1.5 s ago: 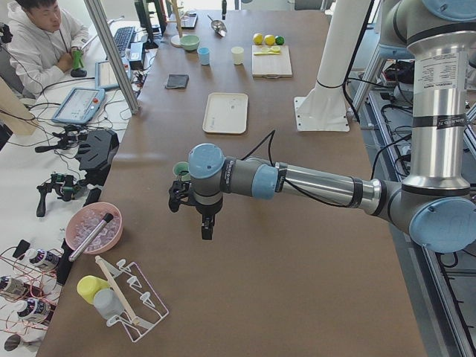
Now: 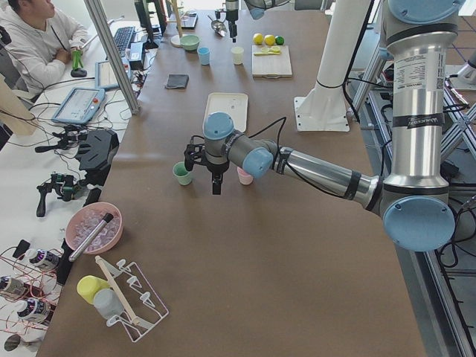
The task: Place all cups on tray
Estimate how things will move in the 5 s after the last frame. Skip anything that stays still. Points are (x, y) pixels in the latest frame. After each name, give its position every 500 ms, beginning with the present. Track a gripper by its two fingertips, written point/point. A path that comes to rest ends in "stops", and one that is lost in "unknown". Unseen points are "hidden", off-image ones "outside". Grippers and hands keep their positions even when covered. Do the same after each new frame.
pink cup: (245, 174) (245, 174) (245, 174) (245, 174) (245, 174) (246, 171) (241, 156) (230, 131) (228, 118) (233, 116) (234, 115)
pale yellow cup: (237, 55) (237, 55) (235, 57) (230, 63) (231, 76) (234, 86) (236, 89) hidden hidden hidden hidden
robot's left gripper: (216, 192)/(218, 171) (219, 190)/(220, 170) (227, 187)/(228, 168) (241, 189)/(242, 171) (246, 187)/(247, 172) (247, 181)/(247, 177) (242, 164)/(242, 163) (228, 133)/(228, 132) (229, 120)/(229, 119) (234, 119)/(234, 119) (235, 119)/(235, 117)
robot's right gripper: (233, 43)/(231, 39) (237, 52)/(234, 48) (234, 55)/(234, 55) (227, 60)/(227, 60) (229, 75)/(229, 74) (233, 85)/(233, 85) (233, 88)/(233, 86) (224, 72)/(225, 67) (213, 48)/(213, 42) (208, 44)/(209, 38) (204, 47)/(205, 41)

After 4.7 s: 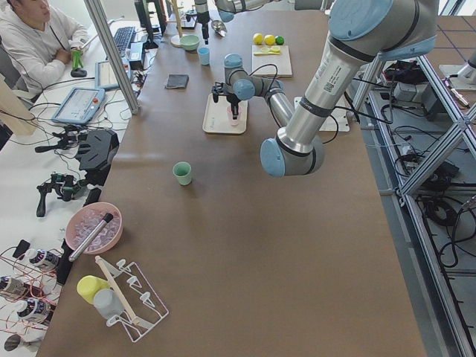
green cup: (182, 173) (182, 173) (182, 173) (182, 173) (182, 173) (182, 173) (182, 173) (183, 170) (192, 147) (201, 124) (208, 115)
blue cup: (204, 56) (204, 56) (204, 56) (204, 58) (204, 69) (209, 78) (214, 87) (219, 95) hidden hidden hidden
robot's left gripper: (235, 119)/(234, 119) (235, 121)/(234, 114) (231, 122)/(230, 109) (200, 137)/(204, 124) (171, 166)/(178, 152) (166, 180)/(173, 165) (174, 188)/(180, 173) (181, 185)/(183, 178) (186, 158)/(186, 158) (199, 125)/(199, 124) (213, 118)/(213, 117)
robot's right gripper: (207, 45)/(207, 39) (203, 48)/(205, 42) (205, 54)/(206, 49) (203, 53)/(203, 53) (205, 66)/(205, 66) (215, 84)/(215, 83) (220, 91)/(220, 90) (214, 86)/(216, 82) (206, 70)/(209, 64) (206, 60)/(208, 54) (208, 59)/(210, 53)

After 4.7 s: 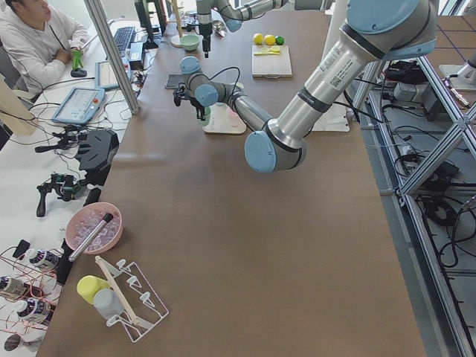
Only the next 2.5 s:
green cup: (204, 115) (210, 115) (215, 115) hidden hidden (215, 115)
robot's left gripper: (205, 120)/(205, 119) (216, 118)/(216, 117) (211, 121)/(211, 112) (197, 141)/(201, 126) (184, 180)/(193, 162) (187, 202)/(197, 182)
robot's right gripper: (206, 59)/(208, 53) (208, 60)/(210, 53) (207, 55)/(208, 48) (208, 42)/(208, 36) (213, 32)/(213, 26) (219, 26)/(218, 19)

